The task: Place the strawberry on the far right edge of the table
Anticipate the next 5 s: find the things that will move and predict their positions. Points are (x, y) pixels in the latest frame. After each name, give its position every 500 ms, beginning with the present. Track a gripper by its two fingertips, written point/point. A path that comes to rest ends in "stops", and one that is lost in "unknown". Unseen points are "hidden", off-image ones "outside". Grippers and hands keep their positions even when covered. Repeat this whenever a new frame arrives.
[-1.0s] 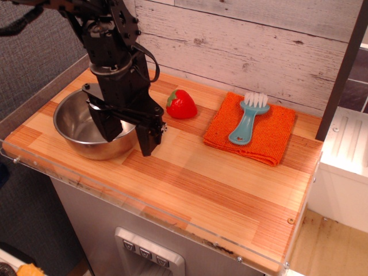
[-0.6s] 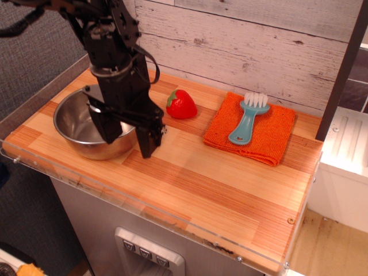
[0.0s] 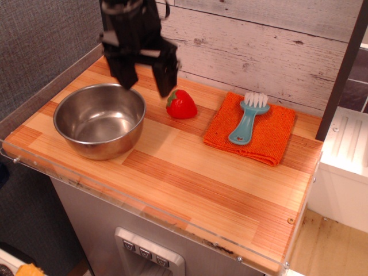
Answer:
red toy strawberry: (181, 105) (181, 105) (181, 105) (179, 97) (176, 85) (198, 141) (224, 220) (243, 194) (248, 200) (253, 197) (253, 196)
black robot gripper: (129, 87)/(164, 95) (145, 97)/(178, 106) (157, 102)/(190, 112) (158, 103)/(191, 109) (158, 95)/(190, 99) (177, 147)/(213, 159) (201, 221)/(240, 246) (220, 198)/(260, 216) (227, 202)/(265, 220) (211, 189)/(254, 209) (184, 166)/(230, 185)

